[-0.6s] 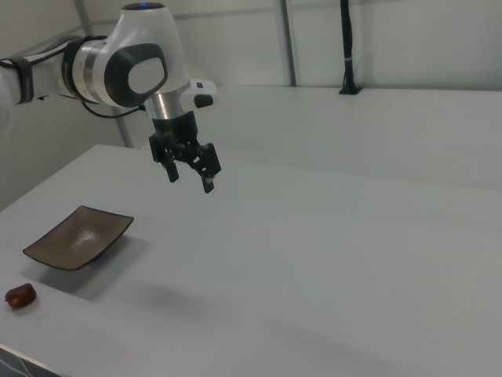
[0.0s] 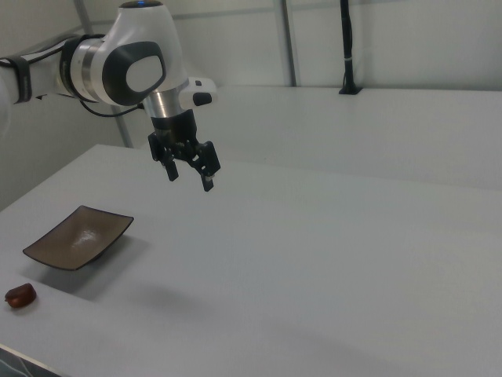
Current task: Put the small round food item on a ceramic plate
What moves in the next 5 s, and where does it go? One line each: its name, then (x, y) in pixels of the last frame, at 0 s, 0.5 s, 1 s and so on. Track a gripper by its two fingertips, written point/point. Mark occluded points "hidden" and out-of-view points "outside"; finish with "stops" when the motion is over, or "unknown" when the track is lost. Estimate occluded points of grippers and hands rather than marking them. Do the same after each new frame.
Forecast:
small round reddish-brown food item: (20, 295) (20, 295) (20, 295) (20, 295) (20, 295) (20, 295) (20, 295) (20, 295) (20, 295) (26, 280) (33, 262)
gripper: (209, 189)/(177, 180) (175, 197)/(146, 185) (113, 202)/(86, 190) (67, 218)/(44, 205) (20, 255)/outside (12, 273)/outside (6, 292)/outside (21, 294)/(6, 274) (26, 306)/(14, 289) (30, 300)/(26, 294) (22, 302)/(17, 298)

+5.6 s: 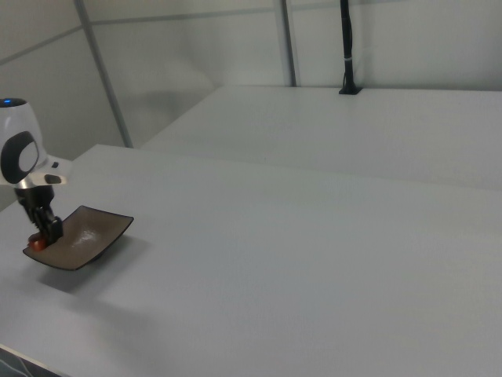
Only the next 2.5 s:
small round reddish-brown food item: (42, 240) (74, 240) (86, 241) stops
gripper: (51, 246)/(46, 242) (92, 233)/(86, 226) (97, 240)/(79, 224) (100, 232)/(79, 221) (156, 218)/(128, 215) (176, 194)/(144, 187)

